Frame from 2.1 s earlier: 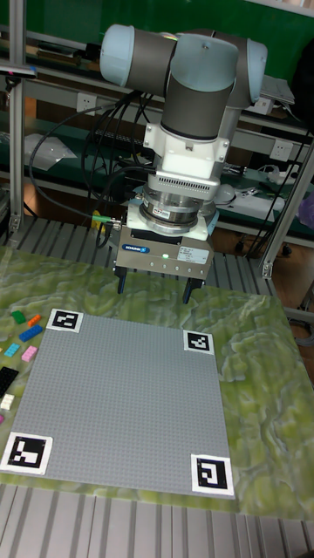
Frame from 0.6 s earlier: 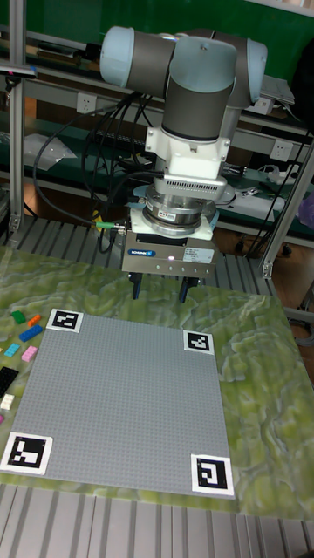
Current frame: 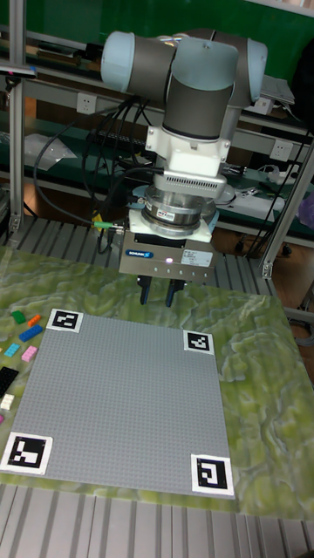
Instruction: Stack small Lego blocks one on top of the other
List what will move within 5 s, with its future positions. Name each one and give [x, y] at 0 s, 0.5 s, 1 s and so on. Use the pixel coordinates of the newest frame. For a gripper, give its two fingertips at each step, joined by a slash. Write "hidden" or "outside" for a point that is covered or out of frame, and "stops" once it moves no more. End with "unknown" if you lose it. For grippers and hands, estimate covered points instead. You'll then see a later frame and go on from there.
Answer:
gripper: [143, 303]/[168, 306] [145, 306]/[159, 308] [147, 308]/[155, 309] [150, 309]/[159, 310] [153, 309]/[162, 310] [153, 308]/[164, 309] [148, 304]/[164, 304] [148, 301]/[164, 302] [140, 300]/[168, 299] [133, 299]/[173, 297] [128, 297]/[175, 296]

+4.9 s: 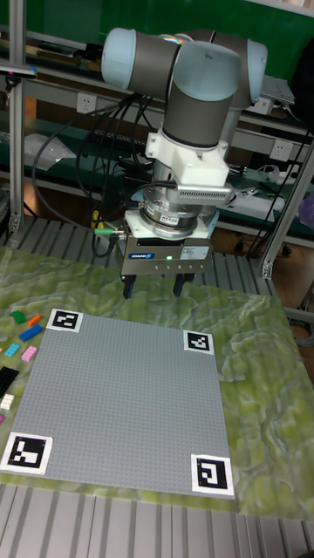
gripper: [127, 298]/[177, 296] [133, 297]/[168, 295] [139, 296]/[160, 295] [146, 297]/[161, 295] [154, 300]/[167, 296] [142, 303]/[154, 298] [119, 306]/[130, 300] [113, 308]/[123, 302] [117, 309]/[127, 303] [96, 309]/[107, 304] [68, 309]/[81, 304]

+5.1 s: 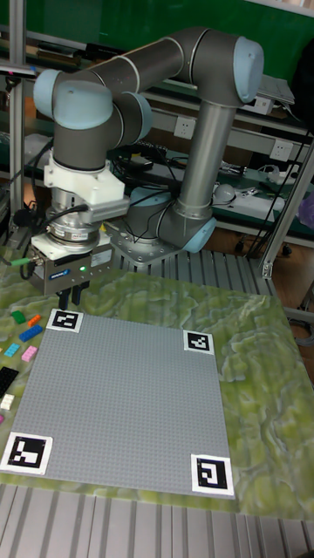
gripper: [63, 309]/[76, 305] [60, 311]/[76, 305] [57, 314]/[76, 306] [54, 316]/[76, 306] [42, 325]/[65, 316] [31, 331]/[54, 322] [19, 332]/[43, 323] [15, 332]/[40, 323] [17, 331]/[41, 323] stops

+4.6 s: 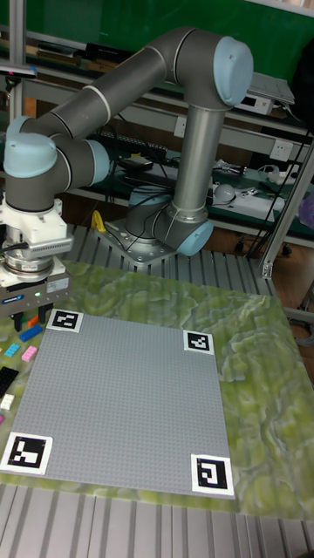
gripper: [18, 331]/[42, 323] [18, 331]/[42, 323] [17, 331]/[43, 323] [16, 331]/[45, 322] [14, 331]/[46, 320] [14, 332]/[47, 322] [14, 335]/[48, 325] [18, 336]/[44, 327] [18, 337]/[44, 327] [17, 338]/[45, 326] [15, 339]/[47, 326]

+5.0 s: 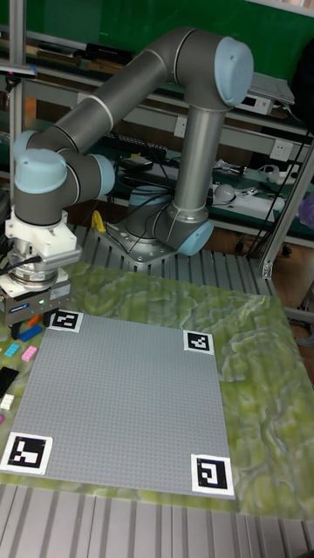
blue Lego brick: [30, 333] [31, 333] [31, 333] [31, 333] [31, 334] [33, 333] [37, 330] [41, 327] [44, 331] [46, 337] [51, 342]
gripper: [15, 339]/[47, 326] [17, 339]/[45, 327] [19, 338]/[43, 328] [19, 339]/[43, 329] [18, 339]/[42, 330] [20, 337]/[45, 329] [23, 333]/[50, 326] [27, 329]/[55, 324] [29, 332]/[58, 330] [31, 337]/[61, 338] [36, 341]/[66, 344]

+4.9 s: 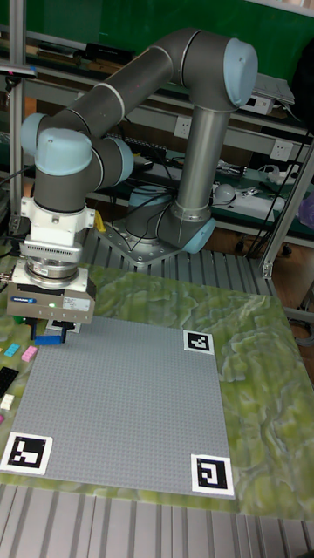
blue Lego brick: [48, 340] [63, 350] [78, 360] [92, 370] [95, 374] [97, 378] [108, 388] [120, 400] [127, 408] [124, 412] [122, 416]
gripper: [33, 339]/[63, 342] [47, 349]/[78, 352] [62, 359]/[92, 363] [77, 369]/[107, 373] [79, 373]/[110, 377] [81, 376]/[112, 381] [92, 386]/[123, 392] [105, 398]/[136, 404] [111, 406]/[143, 413] [109, 410]/[140, 417] [106, 414]/[137, 421]

